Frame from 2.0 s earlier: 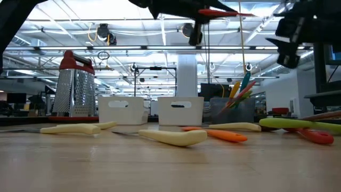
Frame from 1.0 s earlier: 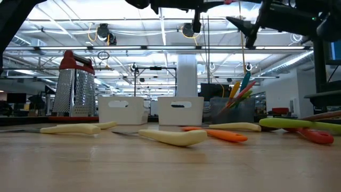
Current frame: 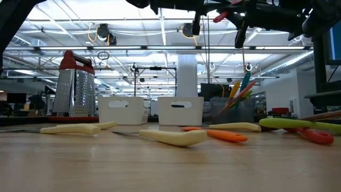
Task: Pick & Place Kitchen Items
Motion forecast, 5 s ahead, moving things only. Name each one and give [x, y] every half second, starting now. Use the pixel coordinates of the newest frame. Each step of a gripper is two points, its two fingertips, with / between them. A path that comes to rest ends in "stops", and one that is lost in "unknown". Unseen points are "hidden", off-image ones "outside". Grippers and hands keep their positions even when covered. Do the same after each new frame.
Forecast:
red peeler: [228, 10] [238, 39] [230, 49] [231, 63] [231, 79] [229, 90] [229, 92] [235, 98] stops
robot's left gripper: [229, 3]/[229, 3] [215, 12]/[216, 7] [216, 24]/[218, 20] [216, 25]/[217, 22] [211, 29]/[213, 26] [210, 30]/[212, 27] [210, 30]/[212, 27] [210, 30]/[212, 27] [212, 28]/[213, 25] [210, 36]/[211, 32] [211, 35]/[213, 32]
robot's right gripper: [216, 10]/[216, 10] [224, 40]/[224, 40] [220, 51]/[220, 51] [222, 68]/[222, 69] [221, 71]/[225, 75] [220, 73]/[223, 78] [222, 63]/[224, 68] [227, 47]/[229, 51] [232, 31]/[233, 34] [230, 35]/[231, 39] [232, 38]/[232, 42]

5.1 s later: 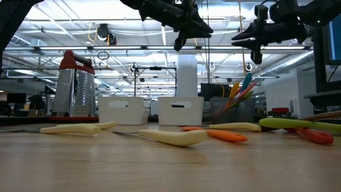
red peeler: [234, 99] [234, 99] [234, 99] [234, 99] [234, 99] [234, 99] [234, 99] [234, 99] [233, 98] [232, 92] [231, 83]
robot's left gripper: [211, 36]/[212, 32] [210, 39]/[211, 36] [208, 42]/[209, 39] [194, 31]/[195, 28] [179, 18]/[180, 15] [178, 20]/[179, 17] [178, 19]/[179, 16] stops
robot's right gripper: [232, 39]/[232, 42] [232, 35]/[231, 44] [235, 63]/[239, 70] [242, 64]/[248, 72] [240, 72]/[247, 81] [240, 58]/[246, 69] [247, 76]/[255, 83] [241, 81]/[249, 88] [236, 87]/[241, 92] [236, 84]/[237, 85] [236, 69]/[237, 70]

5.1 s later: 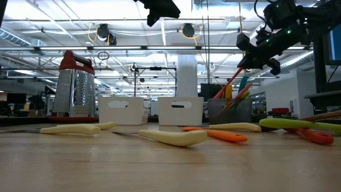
red peeler: [231, 81] [232, 91] [231, 100] [234, 106] stops
robot's left gripper: [179, 17]/[180, 14] [180, 16]/[180, 13] [180, 15]/[181, 12] [180, 16]/[180, 13] [177, 12]/[178, 8] outside [226, 25]/[231, 20] [203, 87]/[205, 86] [219, 92]/[223, 89] [220, 91]/[228, 87] [196, 121]/[222, 112]
robot's right gripper: [238, 67]/[239, 68] [236, 74]/[237, 75] [229, 80]/[232, 81] [230, 63]/[238, 66] [237, 38]/[240, 43] [248, 22]/[248, 22] [269, 2]/[269, 2] stops

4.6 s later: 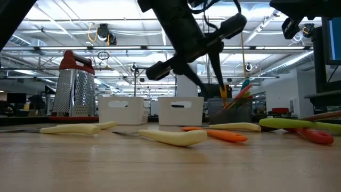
orange peeler: [215, 134] [213, 134] [211, 134] [209, 134] [208, 134] [208, 134] [208, 134] [208, 134] [208, 134] [214, 133] [225, 131]
cream-handled knife: [226, 126] [226, 126] [226, 126] [226, 126] [226, 126] [226, 126] [226, 126] [226, 126] [226, 126] [229, 127] [234, 127]
robot's left gripper: [211, 96]/[223, 89] [192, 128]/[218, 120] [181, 155]/[203, 152] [178, 152]/[179, 152] [166, 139]/[166, 139] [178, 108]/[179, 108] [224, 103]/[230, 100] [211, 111]/[242, 94] [211, 138]/[240, 125] [204, 177]/[223, 172] [196, 175]/[202, 174]

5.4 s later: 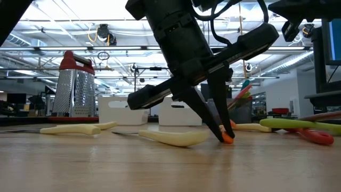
orange peeler: [228, 132] [228, 132] [227, 133] [222, 129] [216, 106] [230, 67] [239, 44] [237, 45] [235, 47] [237, 39] [239, 31]
robot's left gripper: [202, 174]/[204, 174] [203, 169]/[204, 168] [204, 148]/[205, 148] [206, 137]/[206, 137] [216, 96]/[216, 96] [242, 36]/[243, 36] [247, 35]/[247, 34] [243, 38]/[243, 38] [244, 35]/[244, 35] [241, 38]/[241, 38] [240, 39]/[240, 39]
robot's right gripper: [268, 8]/[268, 8] [268, 8]/[268, 8] [268, 8]/[268, 8] [268, 8]/[268, 8] [268, 9]/[268, 9] [263, 18]/[263, 19] [256, 27]/[256, 29] [249, 33]/[249, 47] [237, 32]/[238, 49] [236, 33]/[237, 50] [235, 39]/[236, 43]

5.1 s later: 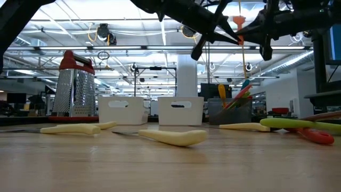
orange peeler: [240, 30] [240, 34] [244, 53] [241, 69] [234, 80] [228, 87] [227, 88] [225, 88] [225, 91] [225, 95] [224, 101]
robot's left gripper: [240, 39]/[240, 39] [242, 37]/[243, 35] [234, 54]/[238, 48] [230, 61]/[235, 56] [223, 59]/[228, 55] [205, 40]/[208, 36] [203, 40]/[206, 37] [202, 41]/[205, 37] [204, 38]/[208, 34] [207, 34]/[211, 29] [211, 24]/[215, 17]
robot's right gripper: [235, 37]/[235, 39] [235, 41]/[236, 42] [243, 52]/[243, 53] [237, 64]/[237, 65] [231, 73]/[232, 74] [226, 74]/[227, 77] [225, 74]/[227, 77] [223, 72]/[226, 77] [224, 67]/[228, 76] [234, 43]/[237, 53] [256, 8]/[255, 22]

